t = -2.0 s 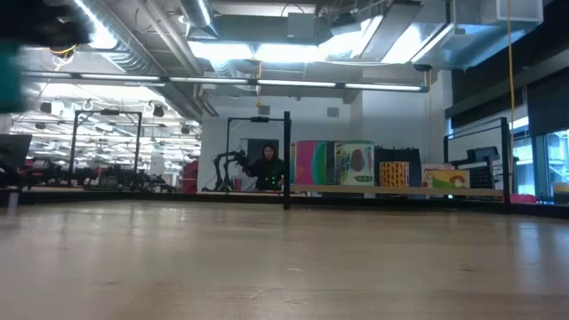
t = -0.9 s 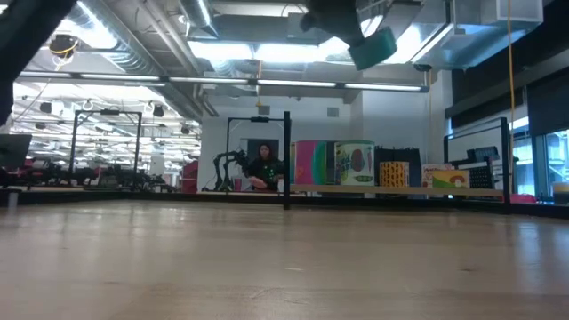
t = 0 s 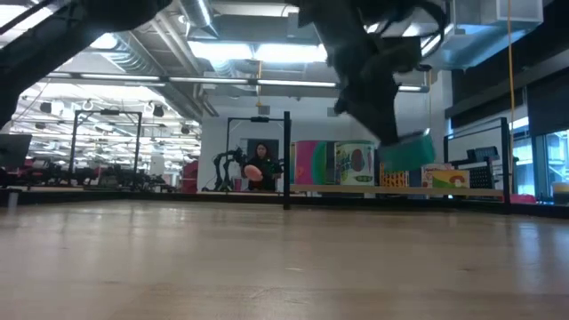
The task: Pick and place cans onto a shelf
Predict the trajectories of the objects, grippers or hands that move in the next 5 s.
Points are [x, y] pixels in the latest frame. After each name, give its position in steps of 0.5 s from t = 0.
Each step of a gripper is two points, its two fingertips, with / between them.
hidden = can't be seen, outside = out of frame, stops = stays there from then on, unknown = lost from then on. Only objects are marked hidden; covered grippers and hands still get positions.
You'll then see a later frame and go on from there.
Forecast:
short teal can: [406, 152] [405, 180] [408, 180] [413, 179] [401, 208] [407, 209] [407, 209] [407, 209] [407, 209] [404, 208] [399, 207]
robot's left gripper: [396, 143]/[396, 143] [395, 172]/[395, 172] [397, 171]/[399, 171] [400, 170]/[400, 170] [389, 205]/[390, 205] [413, 158]/[417, 156] [366, 14]/[367, 8] outside outside outside outside
robot's right gripper: outside outside outside outside outside outside [486, 13]/[485, 14] [445, 93]/[440, 94] [423, 134]/[413, 139] [419, 206]/[410, 208] [403, 188]/[394, 189]

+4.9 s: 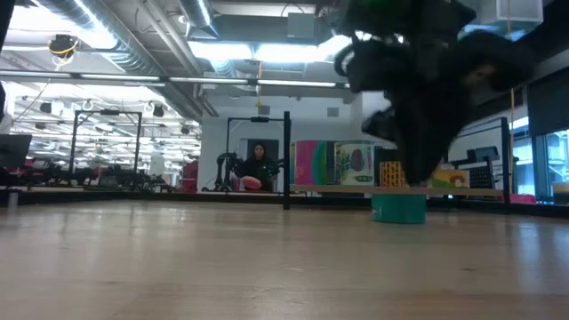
short teal can: [398, 207] [401, 208] [403, 208] [404, 207] [407, 184] [415, 127] [411, 124] [410, 151] [412, 169] [412, 178] [410, 178]
robot's right gripper: [422, 198]/[412, 201] [397, 199]/[393, 199] [418, 217]/[412, 218] [404, 216]/[403, 216] [421, 200]/[420, 200] [414, 123]/[414, 123] [410, 126]/[410, 126] [408, 154]/[408, 154] [409, 177]/[409, 177] [408, 182]/[409, 182] [405, 175]/[406, 175]

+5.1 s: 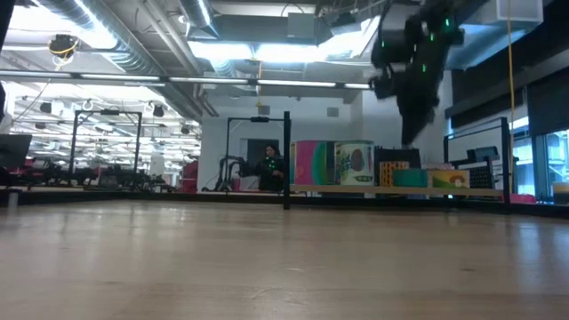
robot's left gripper: outside outside outside outside outside outside outside outside [105, 22]/[105, 22] [116, 86]/[116, 86] [110, 83]/[110, 83]
robot's right gripper: [406, 160]/[407, 161] [392, 43]/[391, 43] outside outside outside outside [462, 16]/[461, 16] [448, 51]/[448, 51] [437, 87]/[437, 87] [434, 100]/[434, 100] [438, 111]/[437, 111]

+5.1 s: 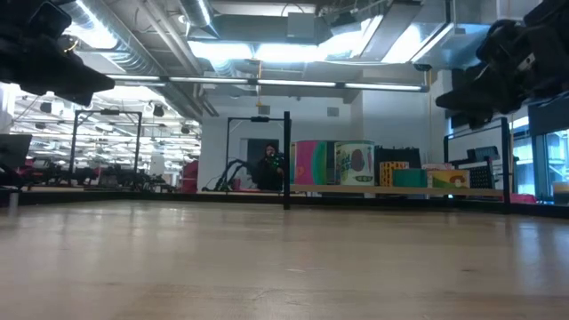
robot's right gripper: [438, 112]/[438, 112] [450, 134]/[449, 134] [449, 123]/[449, 124] [450, 124]/[448, 125] [451, 121]/[450, 122] [456, 86]/[454, 88] stops

